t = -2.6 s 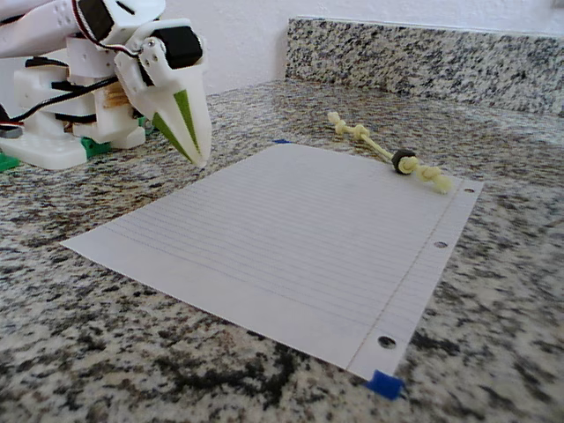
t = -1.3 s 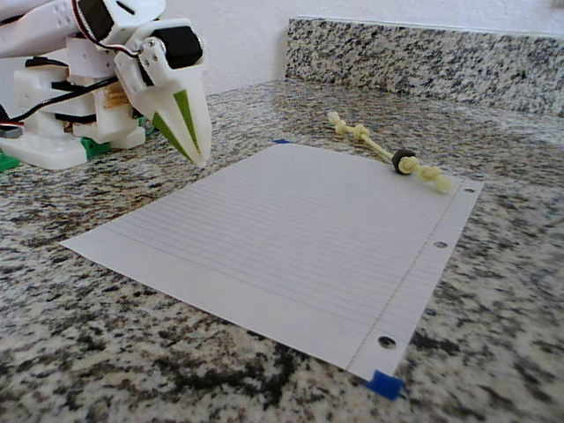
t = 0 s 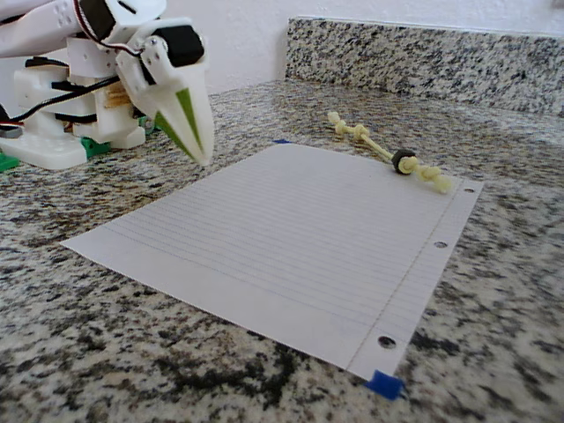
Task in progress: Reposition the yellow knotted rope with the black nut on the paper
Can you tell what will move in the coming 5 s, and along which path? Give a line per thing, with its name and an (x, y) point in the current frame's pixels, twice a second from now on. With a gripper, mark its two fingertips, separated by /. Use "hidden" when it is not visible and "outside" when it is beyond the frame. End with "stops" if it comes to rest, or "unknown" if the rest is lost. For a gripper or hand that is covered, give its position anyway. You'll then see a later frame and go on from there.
yellow knotted rope with black nut: (394, 156) (394, 156) (394, 156) (394, 156) (394, 156) (394, 156) (394, 156) (394, 157) (394, 158) (394, 159) (408, 141)
white gripper with green markings: (203, 166)/(210, 163) (241, 99)/(249, 95) (292, 109)/(301, 105) (346, 138)/(357, 133) (396, 159)/(408, 154) (424, 153)/(432, 146) (428, 168)/(438, 157) (427, 177)/(438, 166) (423, 182)/(435, 173) (419, 187)/(432, 181) (415, 134)/(431, 124)

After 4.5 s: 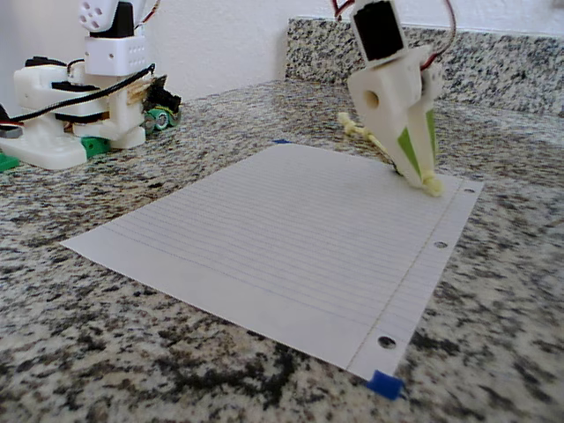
yellow knotted rope with black nut: (394, 159) (408, 141) (422, 123) (343, 132) (204, 161) (109, 178) (198, 153) (287, 129) (233, 108) (172, 112) (101, 154)
white gripper with green markings: (419, 187)/(432, 181) (415, 134)/(431, 124) (411, 80)/(430, 68) (312, 57)/(332, 46) (149, 53)/(169, 46) (43, 50)/(60, 45) (158, 46)/(172, 39) (274, 43)/(283, 33) outside outside outside

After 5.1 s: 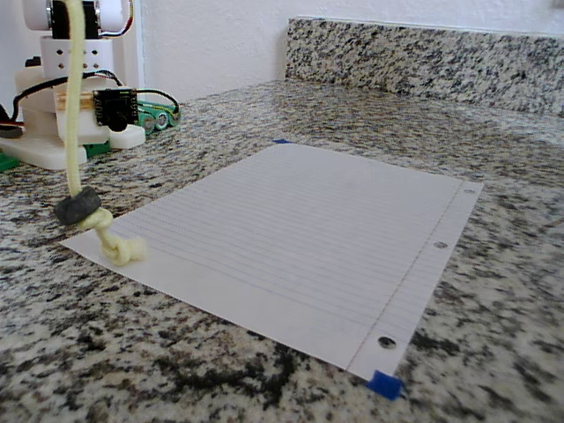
yellow knotted rope with black nut: (86, 162) (158, 162) (210, 161) (247, 162) (242, 169) (238, 177) stops
white gripper with green markings: outside (194, 50)/(207, 45) (245, 72)/(252, 65) (293, 92)/(298, 83) (281, 85)/(301, 68) (270, 78)/(304, 54) (245, 92)/(279, 72) (210, 121)/(235, 112) (187, 144)/(203, 143) (172, 162)/(180, 167) (162, 178)/(163, 188)

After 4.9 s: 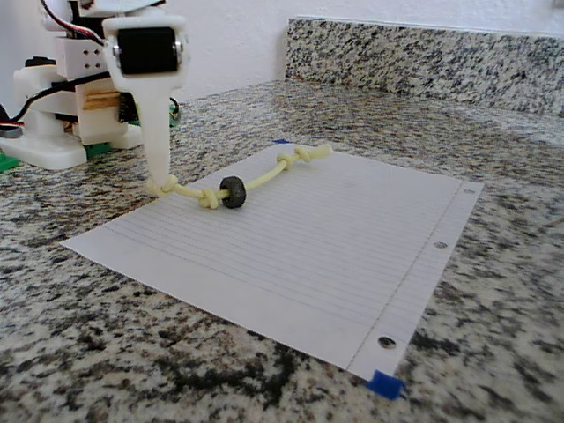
yellow knotted rope with black nut: (236, 180) (236, 180) (235, 180) (234, 179) (232, 170) (213, 155) (136, 157) (86, 162) (141, 174) (196, 186) (223, 193)
white gripper with green markings: (160, 177)/(161, 187) (168, 183)/(170, 193) (167, 189)/(168, 201) (164, 193)/(166, 204) (163, 175)/(165, 184) (161, 138)/(164, 146) outside outside outside (279, 97)/(289, 91) (284, 99)/(294, 91)

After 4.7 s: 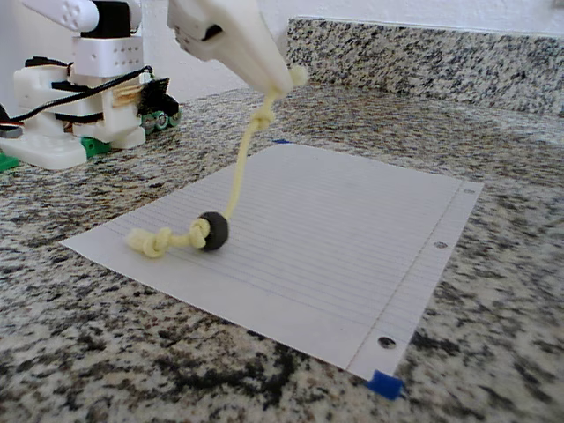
yellow knotted rope with black nut: (218, 190) (226, 194) (234, 199) (242, 203) stops
white gripper with green markings: (279, 97)/(289, 91) (287, 100)/(298, 91) (294, 102)/(306, 91) (301, 105)/(315, 92) (314, 56)/(321, 46) (273, 102)/(280, 95) (238, 141)/(245, 137) (229, 148)/(236, 145) (219, 155)/(227, 153) stops

